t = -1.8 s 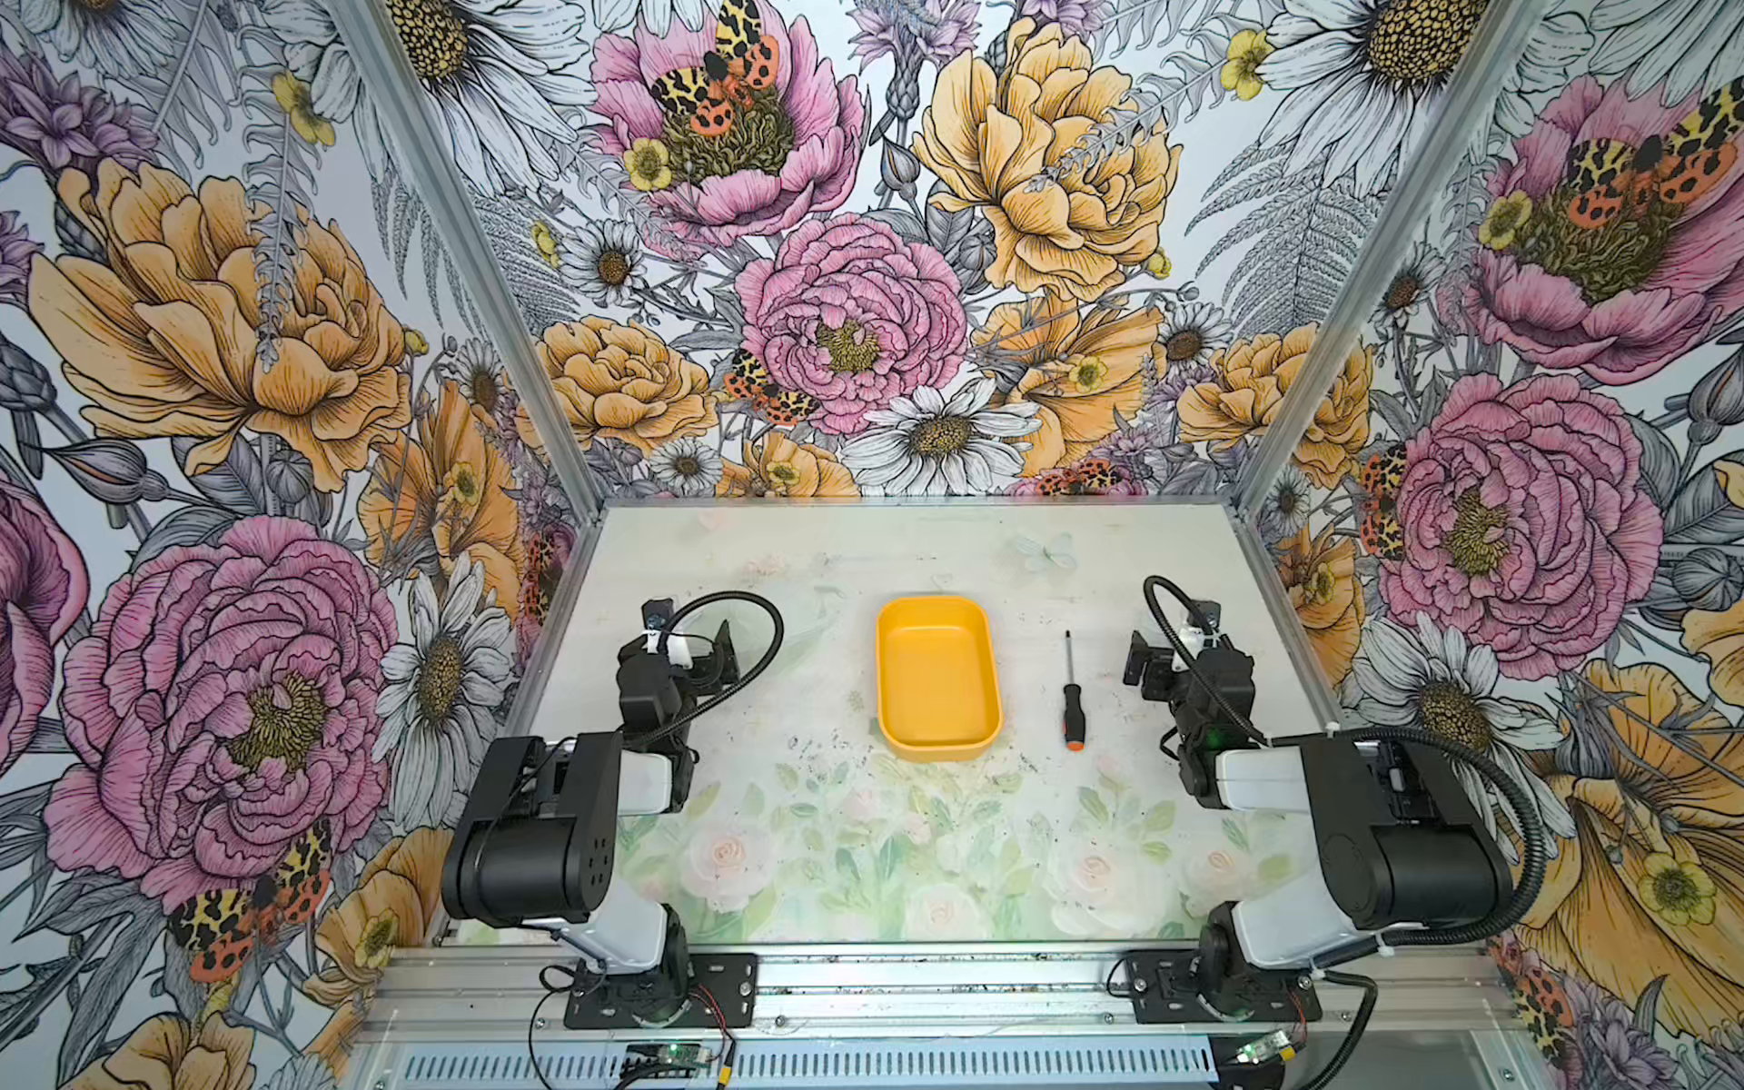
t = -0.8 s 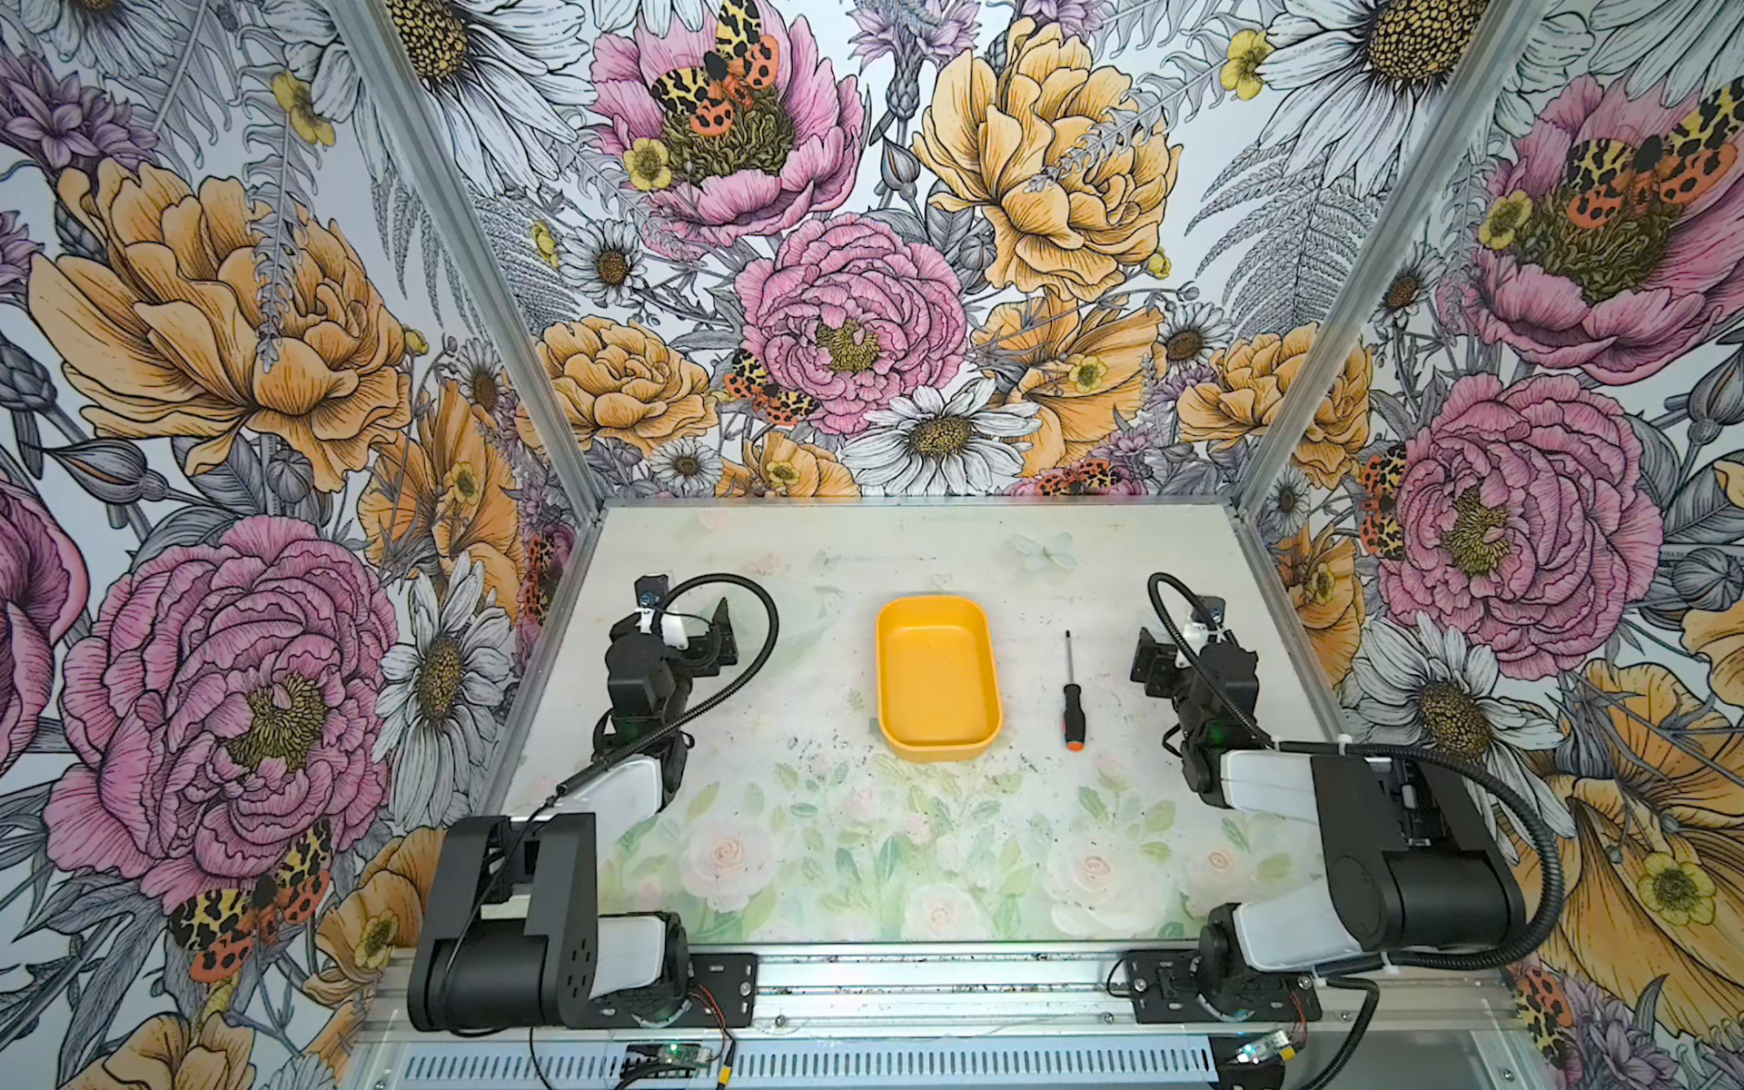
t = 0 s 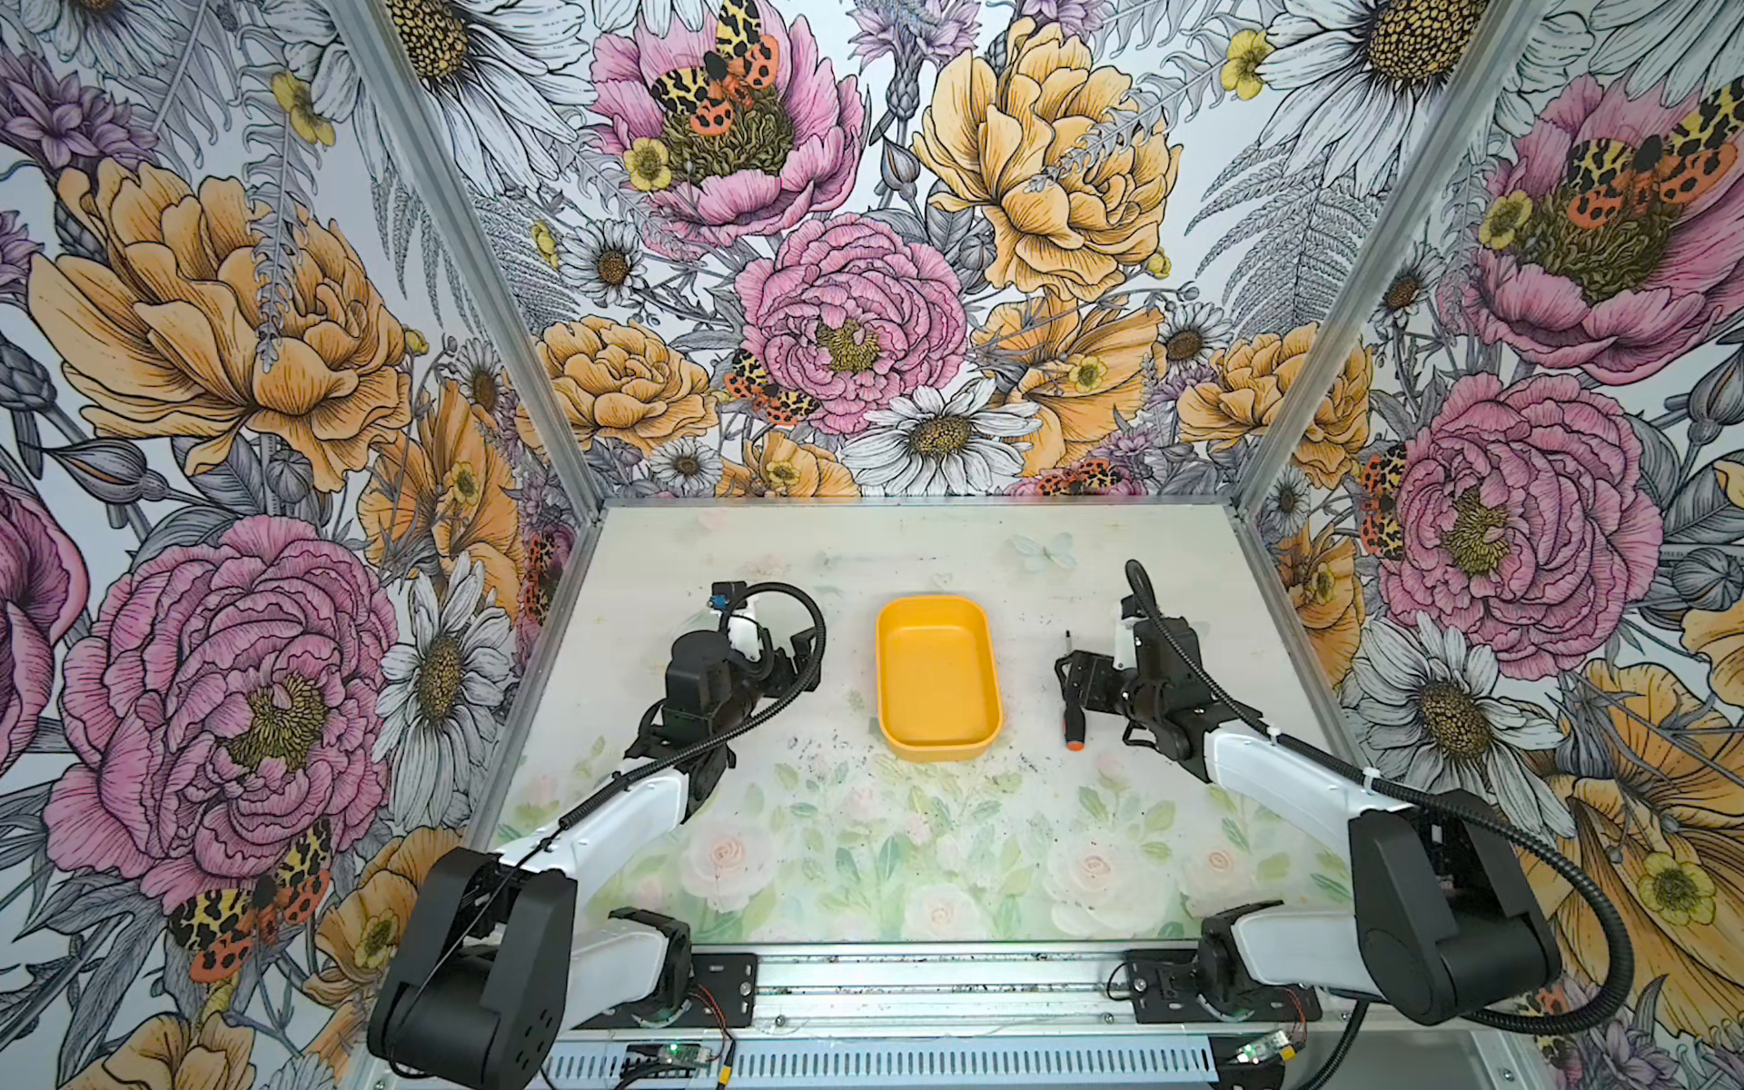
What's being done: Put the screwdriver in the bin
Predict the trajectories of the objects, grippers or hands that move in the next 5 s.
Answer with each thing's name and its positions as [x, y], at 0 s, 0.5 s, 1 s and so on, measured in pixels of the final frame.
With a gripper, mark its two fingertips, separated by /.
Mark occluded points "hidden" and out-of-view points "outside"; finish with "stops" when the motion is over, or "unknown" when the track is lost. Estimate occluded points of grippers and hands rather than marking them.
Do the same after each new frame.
screwdriver with black and orange handle: [1071, 695] [1071, 695] [1068, 695] [1064, 694] [1058, 655] [1008, 620] [953, 618] [936, 646] [943, 658] [944, 665] [943, 677]
left gripper: [760, 624]/[815, 635] [773, 641]/[828, 652] stops
right gripper: [1057, 665]/[1109, 657] [1049, 699]/[1098, 689] [1052, 713]/[1086, 705] [1057, 716]/[1078, 711] [1051, 678]/[1071, 675] [998, 647]/[1020, 644] [942, 648]/[964, 645] [925, 676]/[947, 673] [932, 688]/[954, 685] [935, 695]/[956, 692] [933, 705]/[955, 703]

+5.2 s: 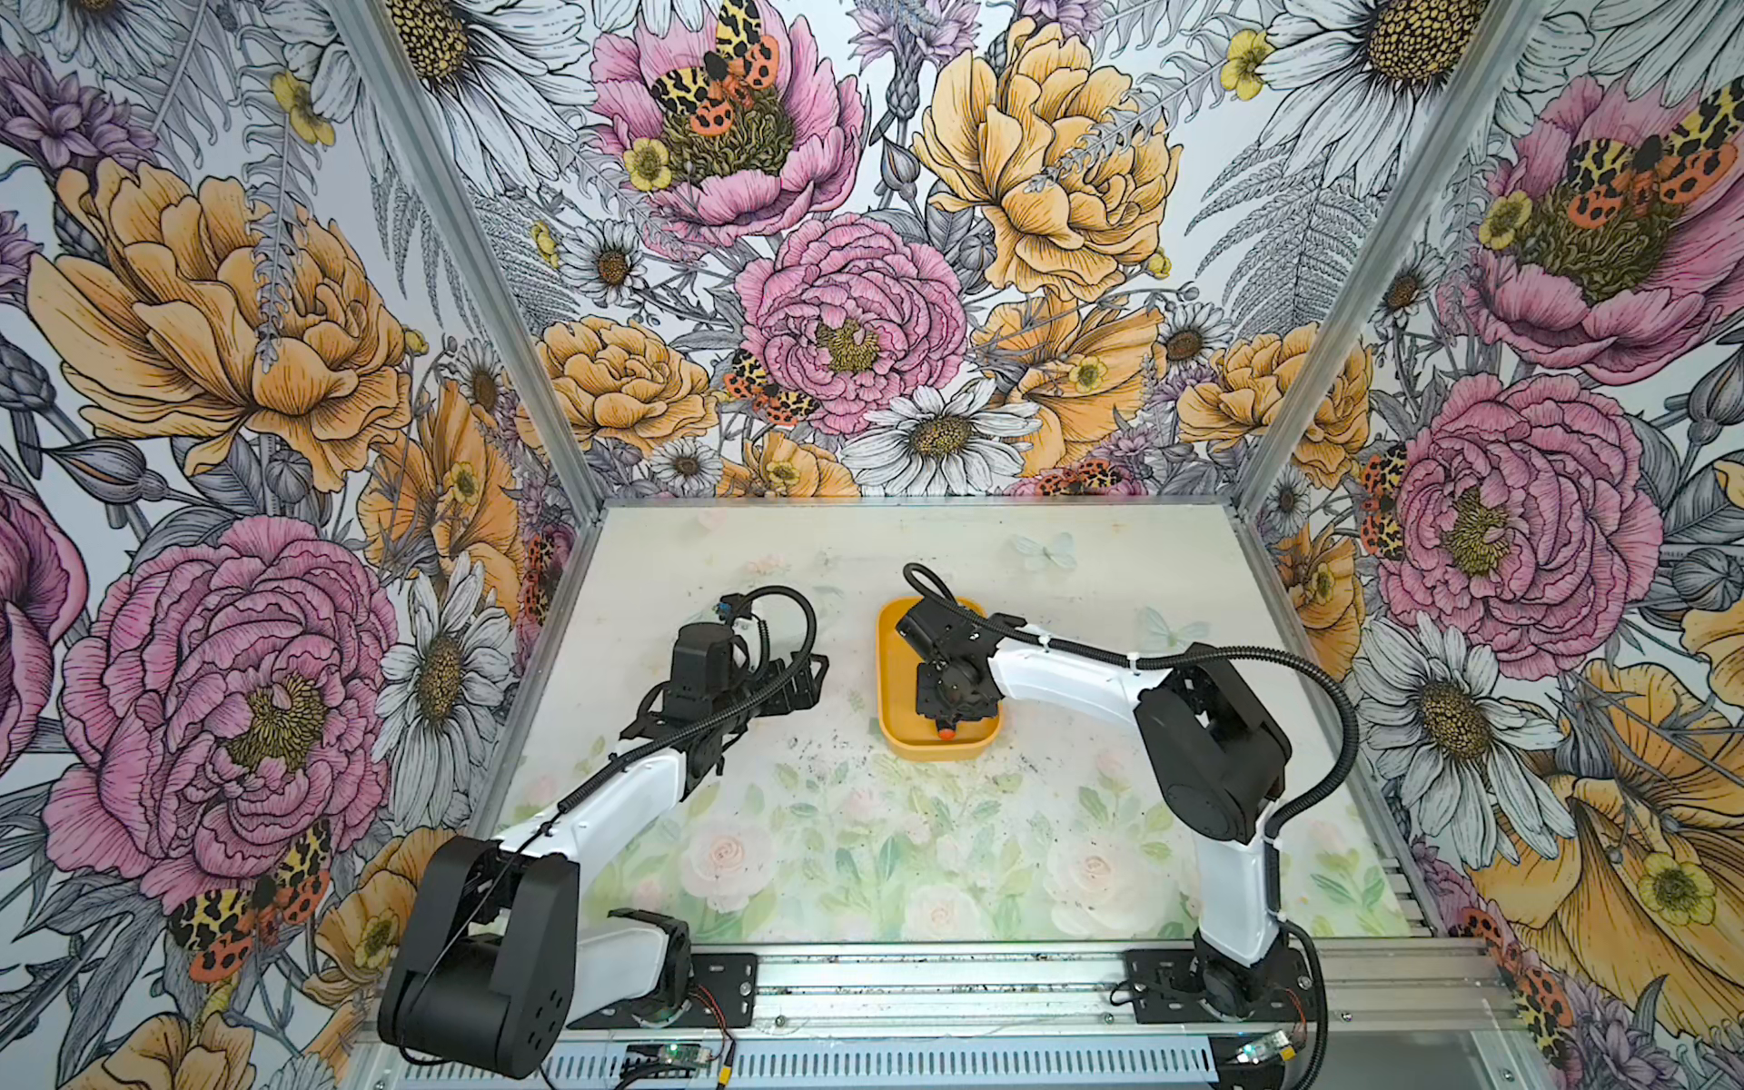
left gripper: [771, 649]/[826, 659] [771, 649]/[826, 659] [771, 649]/[826, 659] [771, 649]/[826, 659] [770, 646]/[825, 657] [753, 633]/[811, 643] [710, 614]/[771, 619] [687, 617]/[749, 620] [670, 632]/[733, 638] [665, 627]/[730, 627] [668, 640]/[736, 640]
right gripper: [932, 708]/[954, 706] [931, 711]/[955, 708] [923, 709]/[965, 704] [920, 681]/[966, 676] [956, 643]/[1001, 638] [1037, 627]/[1080, 622] [1105, 621]/[1149, 618] [1123, 628]/[1167, 625] [1134, 627]/[1180, 627] stops

